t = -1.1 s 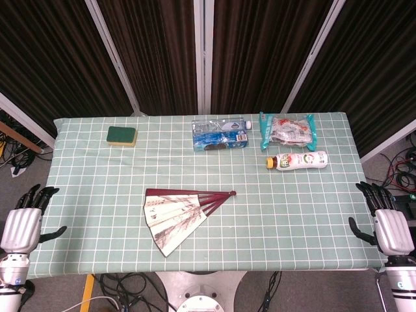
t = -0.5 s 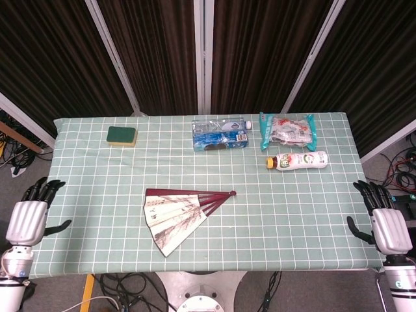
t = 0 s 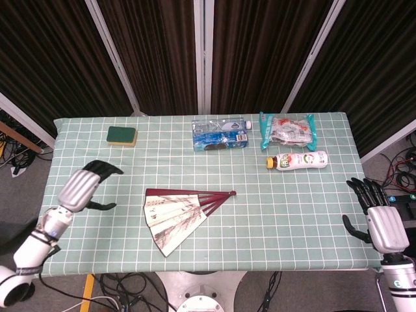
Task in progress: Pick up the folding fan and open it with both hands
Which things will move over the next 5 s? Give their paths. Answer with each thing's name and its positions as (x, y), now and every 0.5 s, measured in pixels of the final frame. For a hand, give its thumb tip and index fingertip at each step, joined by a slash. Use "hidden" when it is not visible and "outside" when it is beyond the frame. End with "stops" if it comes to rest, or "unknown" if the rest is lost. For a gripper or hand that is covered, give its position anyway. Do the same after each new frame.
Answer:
paper folding fan with dark red ribs: (180, 214) (180, 214) (180, 214) (180, 214) (180, 215) (175, 212) (163, 192) (170, 192) (179, 196) (181, 195) (183, 189)
left robot hand: (116, 205)/(124, 173) (159, 198)/(169, 180) (175, 197)/(185, 181) (179, 199)/(189, 184) (181, 201)/(188, 189) (176, 198)/(181, 188) (158, 184)/(158, 174) (159, 184)/(155, 175) (167, 189)/(161, 180) (165, 189)/(159, 180) (157, 187)/(151, 179)
right robot hand: (344, 215)/(346, 181) (348, 215)/(352, 180) (353, 214)/(357, 180) (357, 215)/(362, 181) (359, 216)/(364, 181) (352, 216)/(356, 182) (310, 218)/(305, 188) (258, 212)/(246, 187) (223, 204)/(219, 182) (215, 193)/(214, 174) (220, 179)/(216, 164)

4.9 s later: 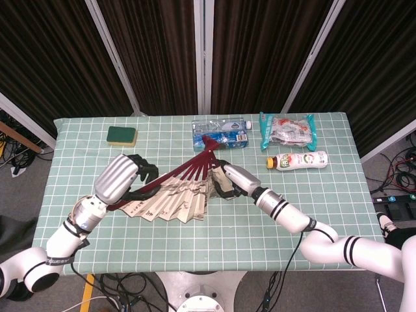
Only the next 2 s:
paper folding fan with dark red ribs: (180, 192) (197, 177) (202, 175) (202, 179) (201, 190)
left robot hand: (160, 187)/(153, 178) (146, 190)/(146, 181) (142, 193)/(151, 180) (152, 201)/(159, 191) (159, 216)/(168, 198)
right robot hand: (215, 182)/(212, 166) (242, 165)/(235, 157) (257, 166)/(252, 156) (262, 178)/(254, 163) (266, 197)/(255, 168)

